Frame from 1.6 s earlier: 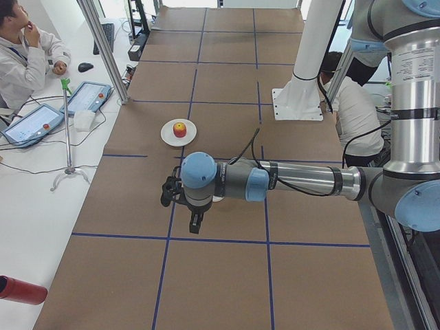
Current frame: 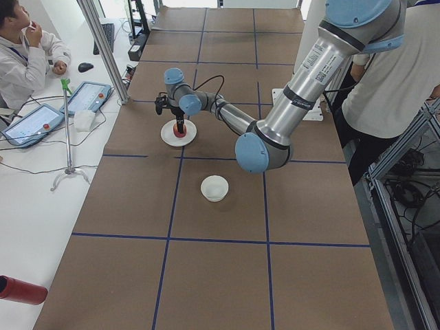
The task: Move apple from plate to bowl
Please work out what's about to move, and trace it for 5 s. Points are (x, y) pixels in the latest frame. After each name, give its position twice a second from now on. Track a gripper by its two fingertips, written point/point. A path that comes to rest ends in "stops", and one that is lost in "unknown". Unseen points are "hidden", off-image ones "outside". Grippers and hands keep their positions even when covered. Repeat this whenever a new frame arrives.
red-yellow apple: (179, 129) (179, 129) (179, 129) (182, 132) (188, 137) (195, 142) (202, 154) (212, 178) (214, 187) stops
robot gripper: (180, 133)/(181, 126) (180, 134)/(180, 127) (179, 135)/(180, 127) (182, 138)/(182, 130) (188, 143)/(189, 135) (195, 148)/(195, 140) (203, 161)/(203, 152) (214, 187)/(215, 177) (216, 196)/(217, 185) (214, 196)/(215, 185) (212, 196)/(213, 185)

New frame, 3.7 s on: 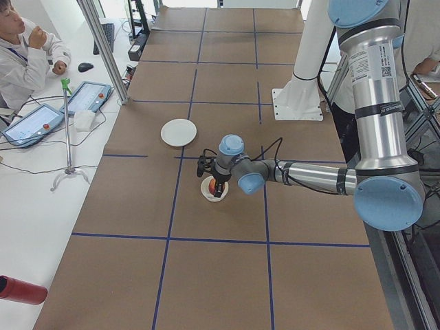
robot gripper: (217, 196)/(219, 186) (215, 196)/(217, 185) (213, 196)/(215, 185) (210, 199)/(212, 188) (202, 217)/(204, 205) (194, 234)/(196, 223) (189, 244)/(191, 232) (191, 241)/(192, 230) (195, 244)/(197, 232) (201, 249)/(203, 237) (208, 254)/(209, 241)

